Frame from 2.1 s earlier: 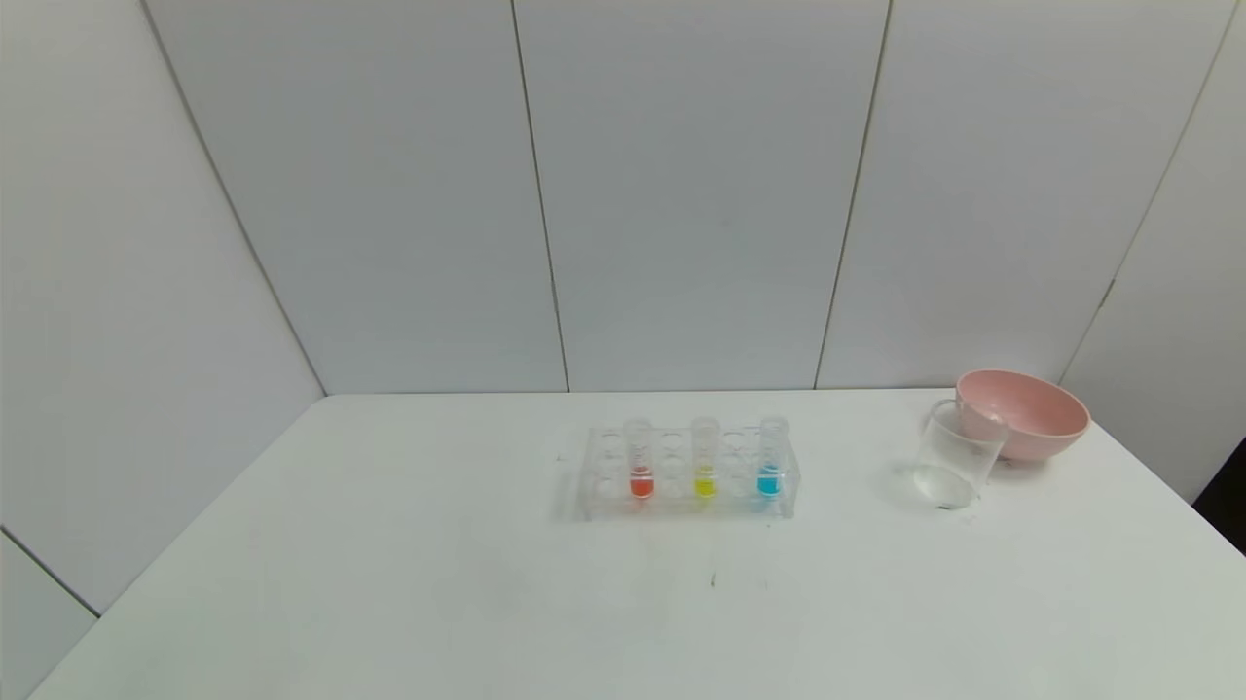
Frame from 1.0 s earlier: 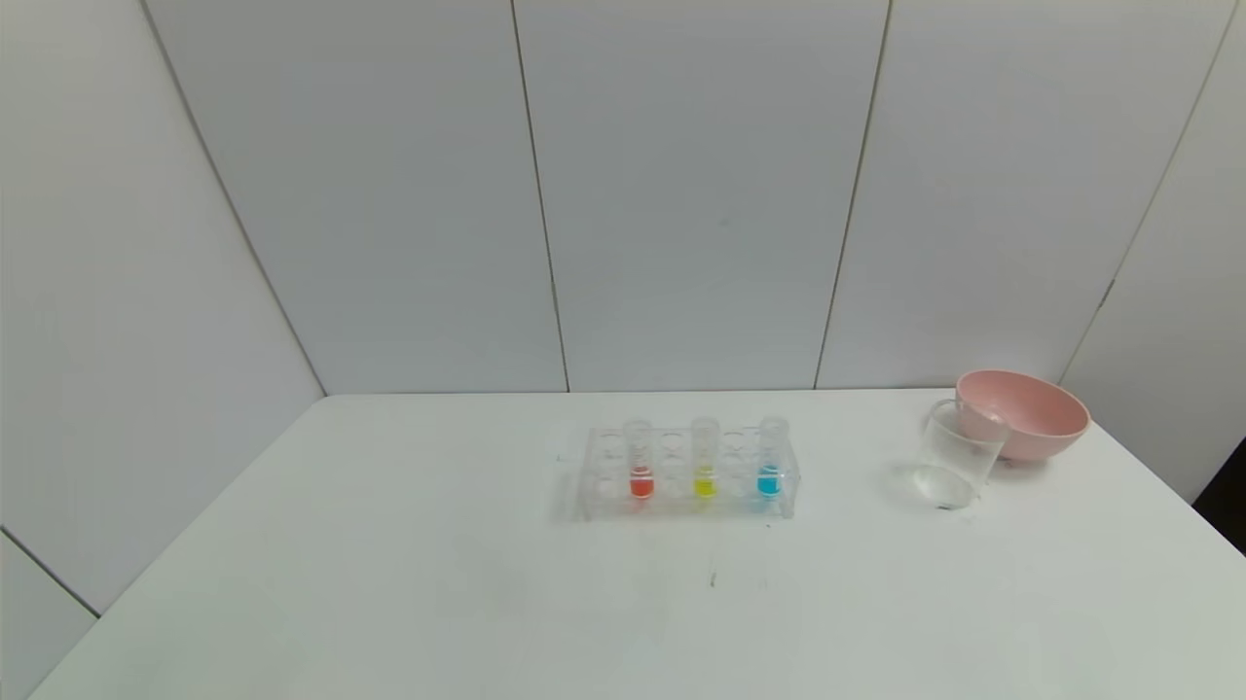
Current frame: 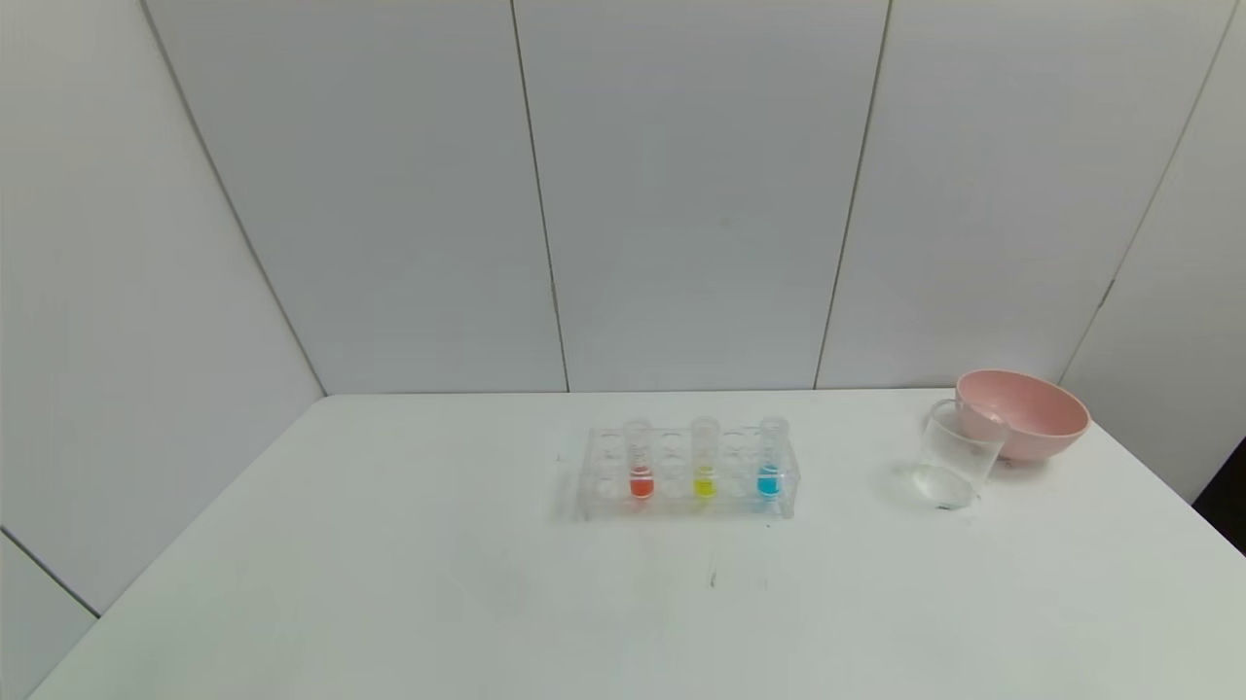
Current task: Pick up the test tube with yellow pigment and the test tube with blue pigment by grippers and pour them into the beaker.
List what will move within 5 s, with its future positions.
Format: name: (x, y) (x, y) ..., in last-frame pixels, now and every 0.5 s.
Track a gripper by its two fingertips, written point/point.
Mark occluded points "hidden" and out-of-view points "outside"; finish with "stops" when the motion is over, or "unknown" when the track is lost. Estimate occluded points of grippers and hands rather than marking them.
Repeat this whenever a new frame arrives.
robot's right gripper: outside outside (1143, 486)/outside (958, 425)/(1058, 423) (803, 445)/(896, 442) (672, 457)/(771, 448) (649, 475)/(746, 463) (654, 482)/(747, 469) (657, 473)/(746, 461) (664, 450)/(747, 440) (663, 436)/(742, 427)

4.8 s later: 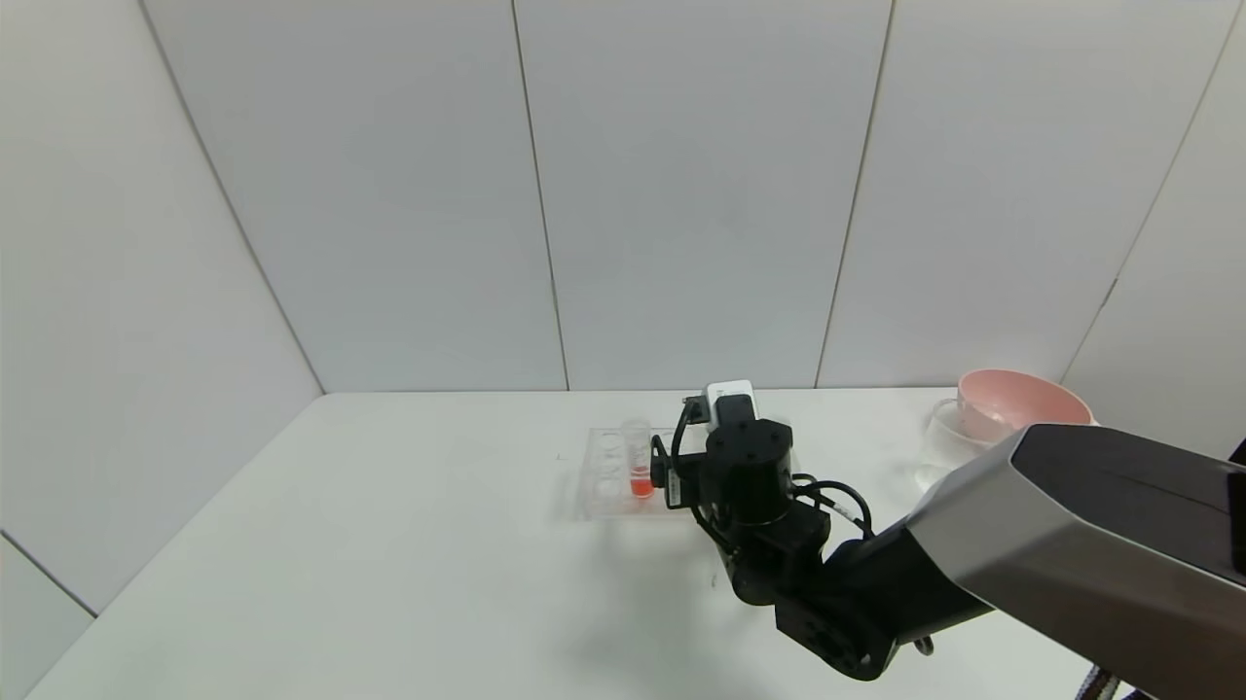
test tube with yellow pigment: hidden hidden hidden hidden hidden hidden hidden hidden hidden (956, 428) (990, 406)
robot's right gripper: (664, 438)/(744, 429) (663, 433)/(740, 426) (679, 433)/(719, 428) (686, 431)/(711, 428) (687, 427)/(712, 425) (690, 397)/(716, 393) (689, 378)/(717, 374) (693, 372)/(720, 368) (737, 406)/(763, 394) (877, 398)/(896, 386) (981, 383)/(994, 372)

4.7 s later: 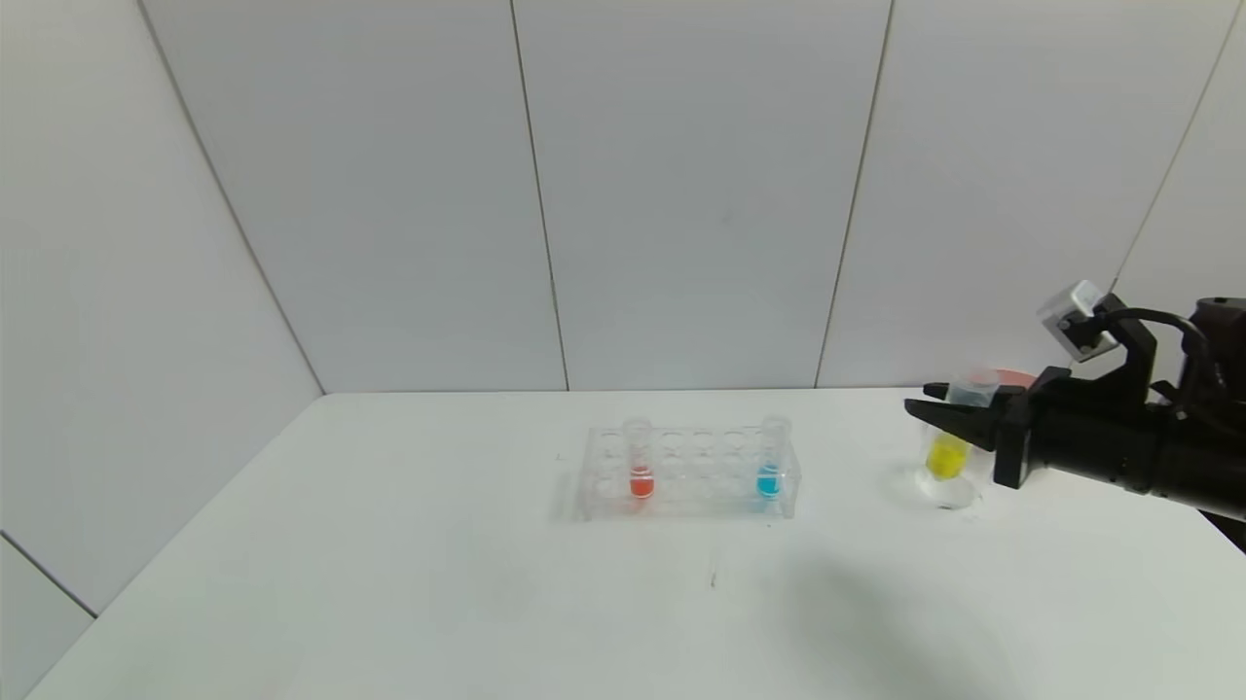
test tube with yellow pigment: (956, 428) (1007, 395) (1058, 361) (1083, 352) (1071, 363) (1063, 373) (1067, 383) (1069, 391) (1073, 401) (1081, 406) (1084, 407)
robot's right gripper: (921, 406)/(936, 394) (998, 357)/(1011, 347) (1028, 340)/(1039, 327) (1037, 351)/(1048, 337) (1020, 367)/(1028, 349) (1025, 378)/(1032, 358) (1031, 395)/(1036, 374) (1033, 412)/(1035, 389) (1034, 419)/(1035, 397) (1037, 428)/(1037, 404) (1048, 432)/(1047, 408)

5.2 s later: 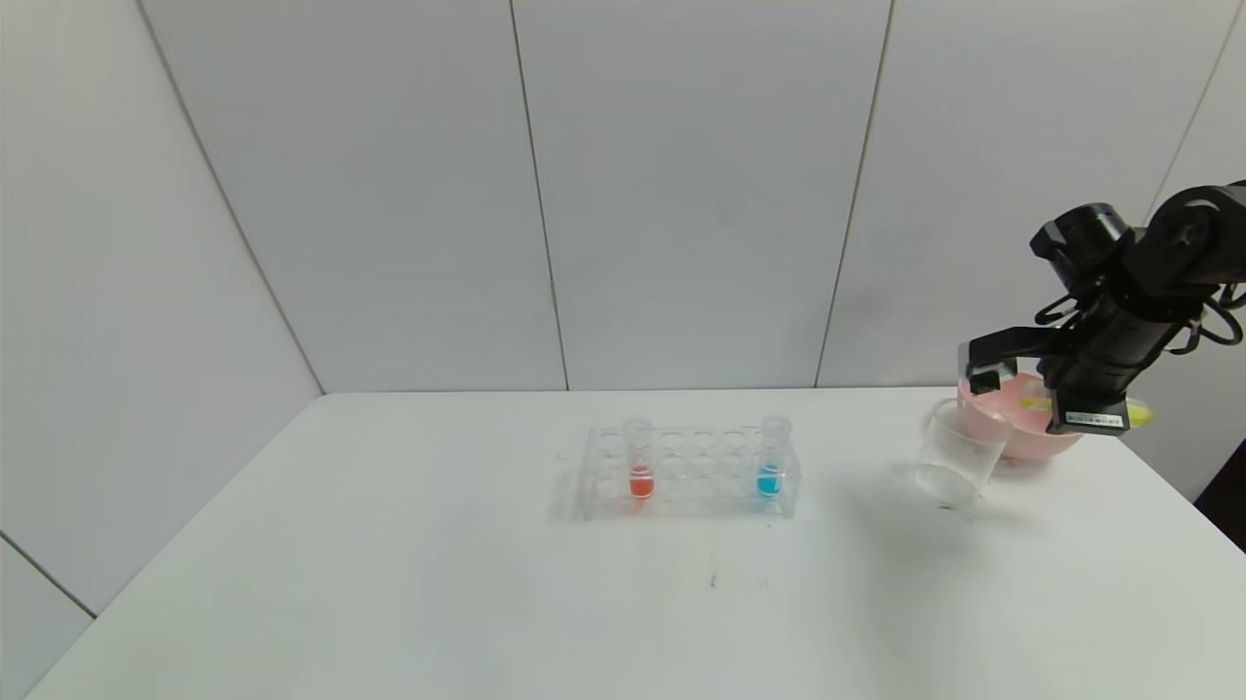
test tube with yellow pigment: (1086, 406) (1085, 397) (1088, 381) (1092, 363) (1094, 355) (1053, 343) (1008, 294) (1029, 312) (1085, 353) (1100, 350) (1069, 342)
robot's right gripper: (1054, 431)/(1051, 406) (1052, 421)/(1048, 395) (1053, 406)/(1046, 381) (1065, 392)/(1055, 366) (1065, 389)/(1054, 363) (1011, 375)/(1015, 352) (962, 265)/(984, 258) (992, 286)/(1015, 282) (1064, 337)/(1092, 334) (1078, 325)/(1104, 324) (1046, 313)/(1070, 313)

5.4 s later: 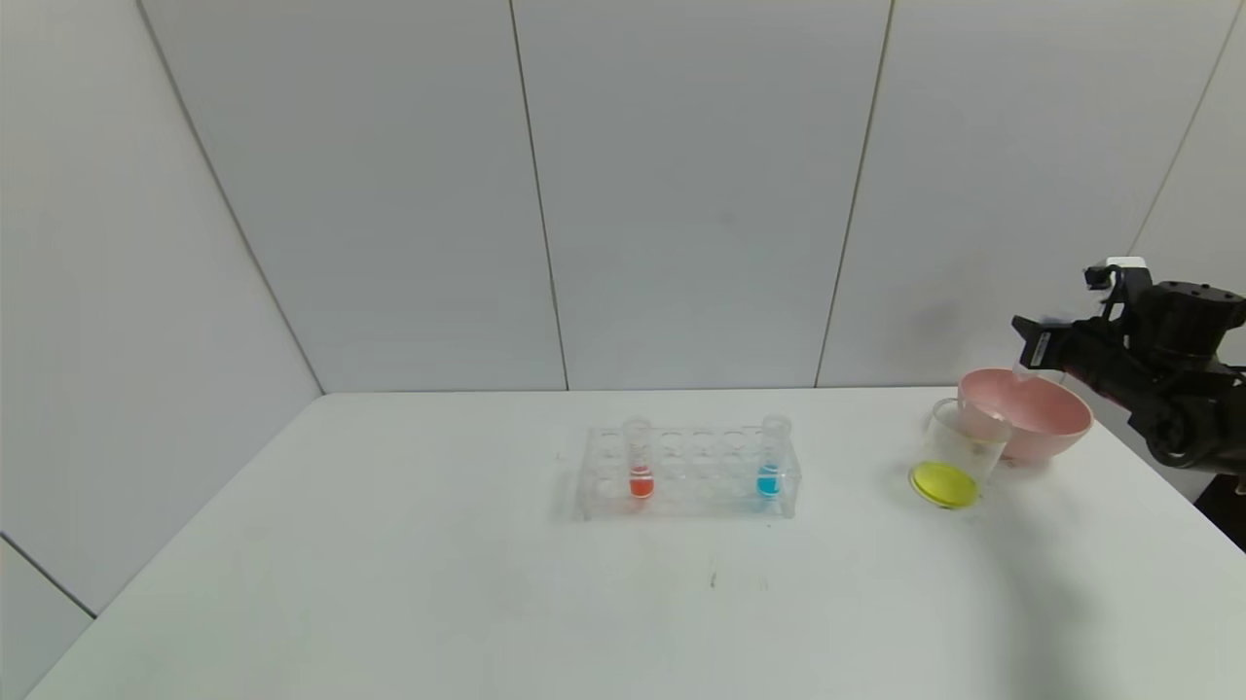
test tube with yellow pigment: (1034, 350) (1013, 386) (1001, 410) (1001, 412) hidden (1001, 412) stops
robot's right gripper: (1020, 325)/(1043, 325) (1004, 329)/(1048, 330) (975, 313)/(1038, 315) (882, 314)/(955, 316) (872, 397)/(965, 393) (852, 507)/(966, 497) (797, 552)/(906, 537) (754, 502)/(854, 497) (737, 460)/(825, 451) (728, 440)/(810, 434) (728, 435)/(808, 429)

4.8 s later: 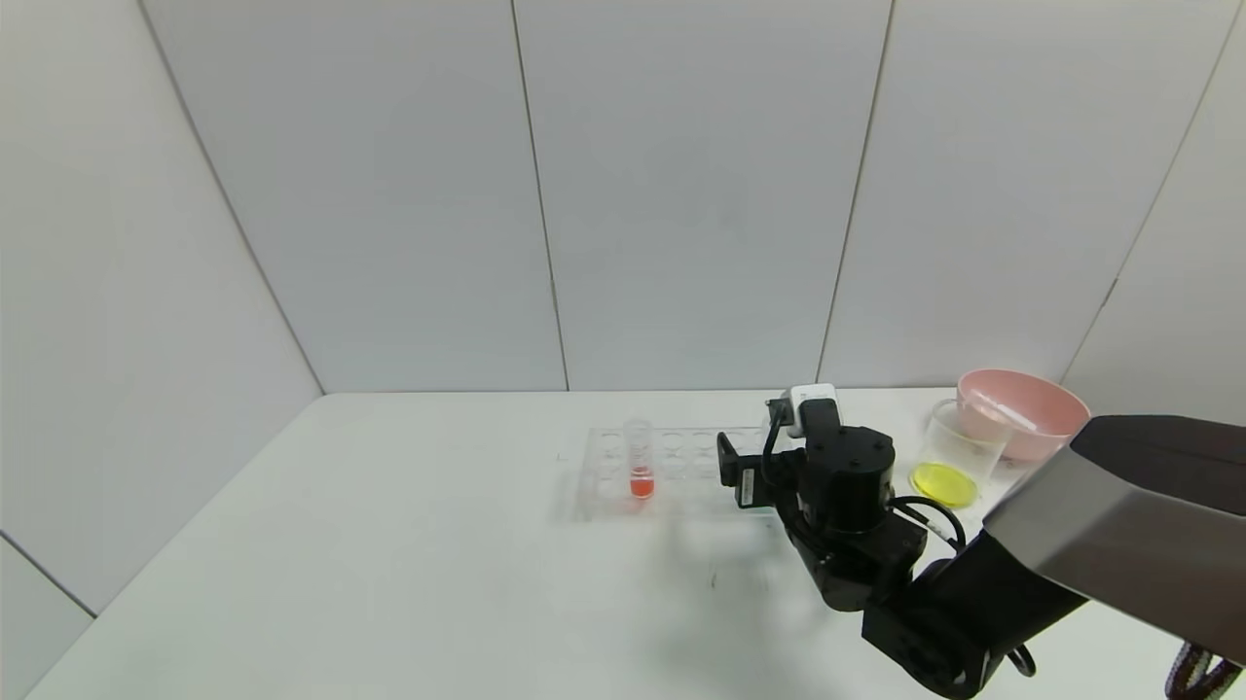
test tube with blue pigment: (771, 459) (771, 459) (771, 459) (774, 450) (780, 436) (785, 421) (788, 413) (863, 417) (997, 430) (1092, 433) (1112, 417)
robot's right gripper: (728, 436)/(808, 430) (730, 436)/(811, 429) (750, 436)/(795, 432) (761, 435)/(782, 433) (765, 410)/(787, 407) (773, 389)/(797, 387) (777, 384)/(801, 381) (848, 384)/(868, 377) (997, 402)/(1010, 391) (1090, 417)/(1101, 402) (1103, 393)/(1111, 379)

